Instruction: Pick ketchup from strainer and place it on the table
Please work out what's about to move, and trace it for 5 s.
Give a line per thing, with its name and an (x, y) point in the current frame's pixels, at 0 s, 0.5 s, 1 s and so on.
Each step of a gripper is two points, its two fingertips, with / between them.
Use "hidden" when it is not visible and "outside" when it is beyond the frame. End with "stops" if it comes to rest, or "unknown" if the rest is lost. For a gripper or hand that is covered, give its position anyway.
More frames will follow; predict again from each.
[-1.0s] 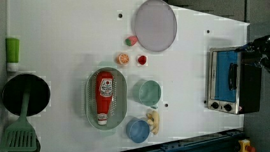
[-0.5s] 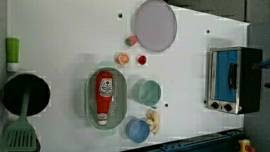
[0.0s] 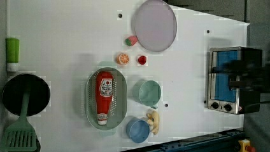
red ketchup bottle: (104, 96) (104, 96) (104, 96) (104, 96) (104, 96) (104, 96) (104, 98) (120, 98) (159, 77) (197, 61) (222, 66)
black robot gripper: (211, 70)/(229, 85) (144, 96)/(160, 98) (115, 95)/(130, 99) (102, 92)/(117, 95) (97, 90)/(114, 91) (97, 87)/(112, 88) (97, 89)/(111, 90) (115, 86)/(128, 88) (156, 64)/(167, 68) (196, 48)/(206, 53) (221, 55)/(231, 59)

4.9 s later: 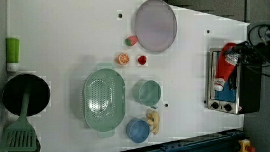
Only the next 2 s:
red ketchup bottle: (226, 65) (209, 71) (186, 82) (172, 79) (172, 79)
black robot gripper: (226, 52)/(235, 58) (208, 61)/(217, 65) (184, 72)/(192, 74) (173, 70)/(182, 74) (181, 64)/(194, 70)

